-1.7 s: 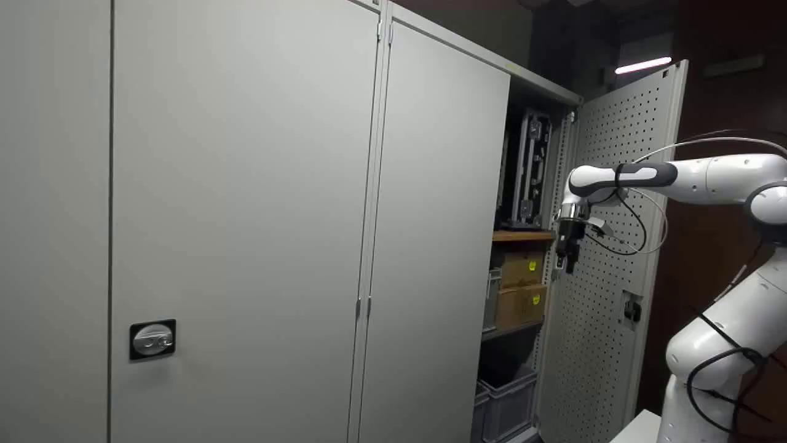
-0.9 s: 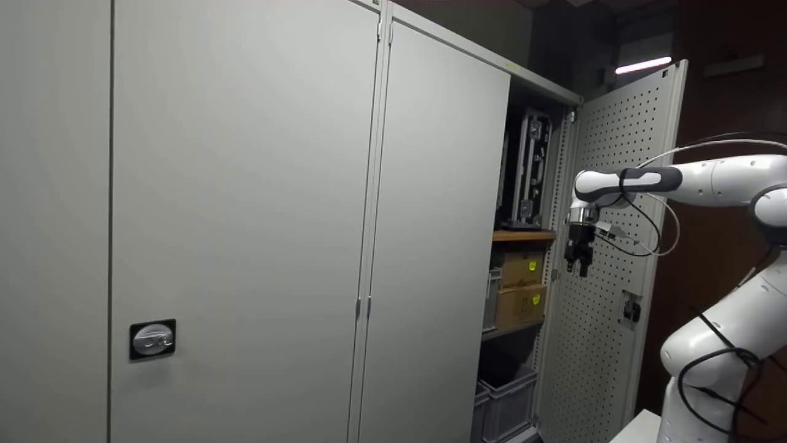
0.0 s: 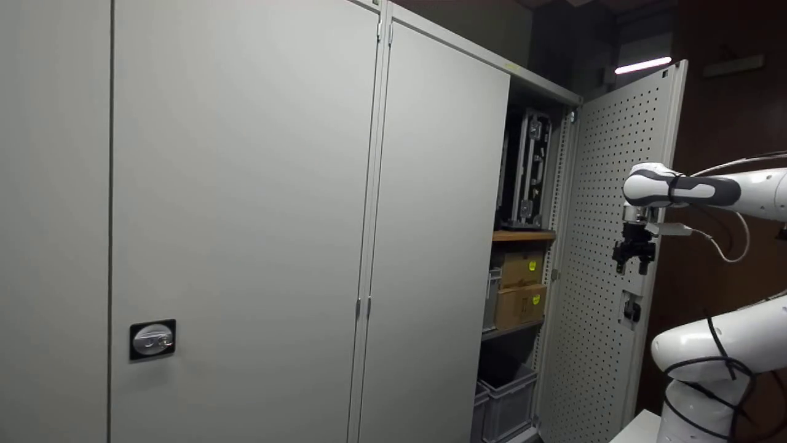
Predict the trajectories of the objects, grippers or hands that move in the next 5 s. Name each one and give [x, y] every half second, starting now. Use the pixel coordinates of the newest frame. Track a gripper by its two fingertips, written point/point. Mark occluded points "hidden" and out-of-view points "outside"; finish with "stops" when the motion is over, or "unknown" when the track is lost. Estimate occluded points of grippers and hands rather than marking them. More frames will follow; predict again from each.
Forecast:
gripper: [641, 274]/[621, 275] [675, 275]/[651, 275] [695, 275]/[669, 274] [693, 261]/[667, 263] [697, 241]/[672, 244] [687, 231]/[665, 235] [676, 224]/[656, 228] [675, 222]/[655, 223] [668, 221]/[648, 221] stops

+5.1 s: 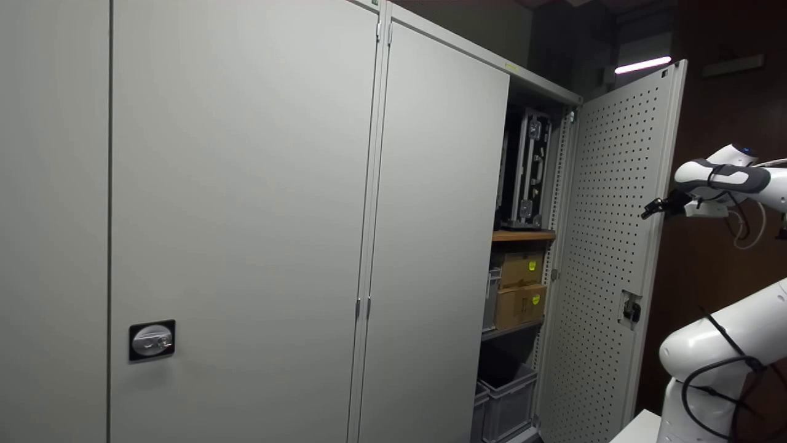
grey metal cabinet door: [605, 267] [604, 267] [603, 267] [600, 267] [592, 269] [582, 270] [577, 271] [573, 271] [565, 272] [558, 272] [553, 272]
gripper: [664, 217]/[643, 217] [658, 216]/[638, 216] [657, 215]/[637, 215] [649, 213]/[630, 213] [631, 207]/[614, 209] [610, 205]/[595, 207] [601, 204]/[586, 206] [593, 204]/[579, 206] [579, 206]/[566, 208] [565, 210]/[553, 211] [557, 212]/[545, 211]

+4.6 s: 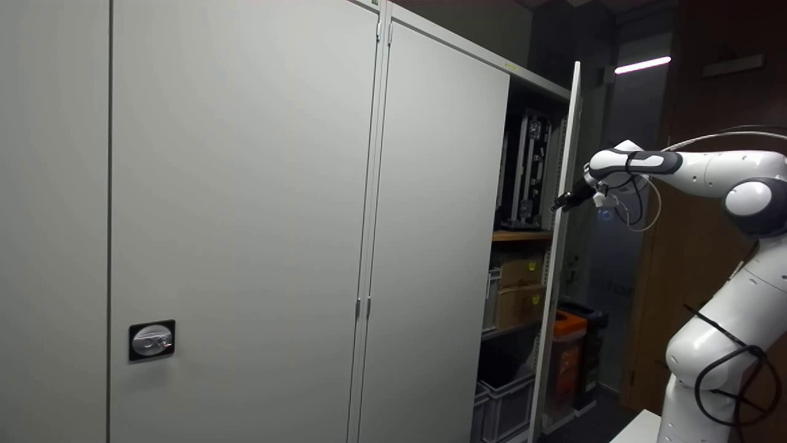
grey metal cabinet door: [557, 272] [552, 272] [547, 272] [542, 272] [539, 271] stops
gripper: [563, 210]/[551, 211] [555, 212]/[544, 211] [545, 212]/[534, 211] [534, 211]/[524, 210] [526, 211]/[516, 210] [520, 210]/[510, 209] [513, 211]/[503, 210] [507, 211]/[498, 211] [505, 213]/[495, 212] [506, 215]/[496, 215] [514, 235]/[505, 234]

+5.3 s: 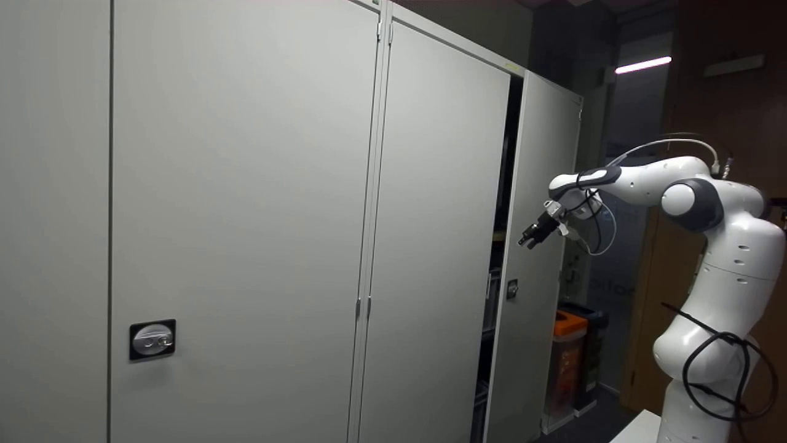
gripper: [528, 248]/[519, 245] [552, 265]/[541, 261] [567, 281]/[555, 272] [571, 284]/[559, 272] [570, 295]/[560, 279] stops

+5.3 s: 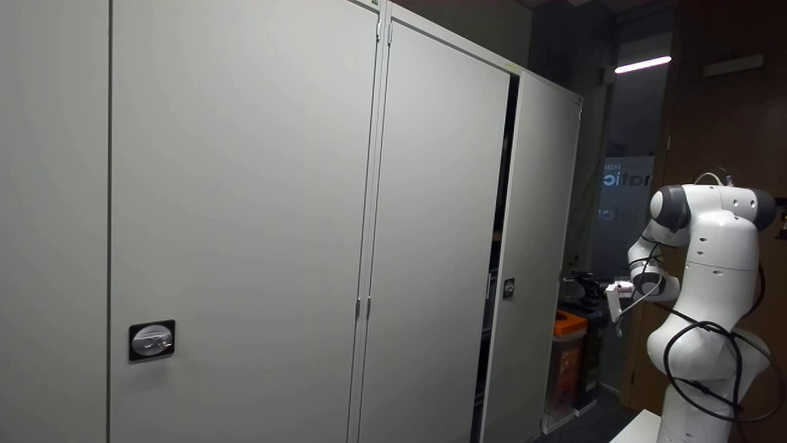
gripper: [568, 300]/[563, 281] [568, 300]/[563, 281] [568, 300]/[563, 281] [569, 297]/[564, 279] [566, 298]/[563, 279] [558, 299]/[556, 279] [548, 300]/[548, 280] [543, 299]/[544, 280] [540, 298]/[541, 278] [534, 301]/[535, 281] [527, 301]/[529, 281]

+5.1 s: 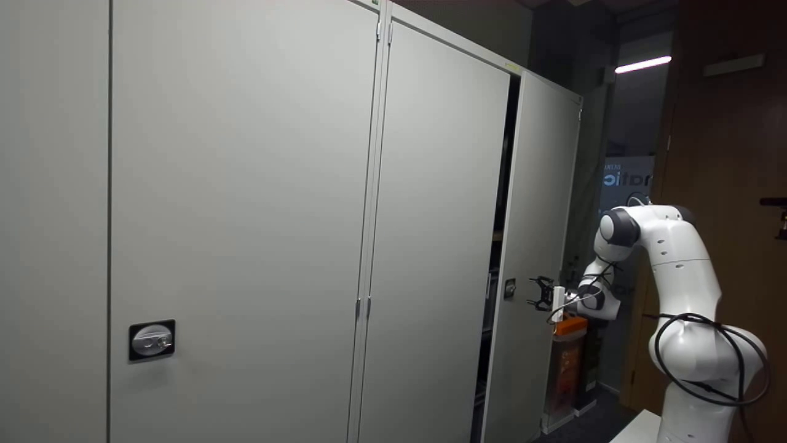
gripper: [526, 300]/[527, 281] [520, 298]/[520, 282] [514, 292]/[515, 283] [514, 294]/[515, 281] [514, 294]/[515, 282] [514, 296]/[514, 282] [513, 296]/[513, 283] stops

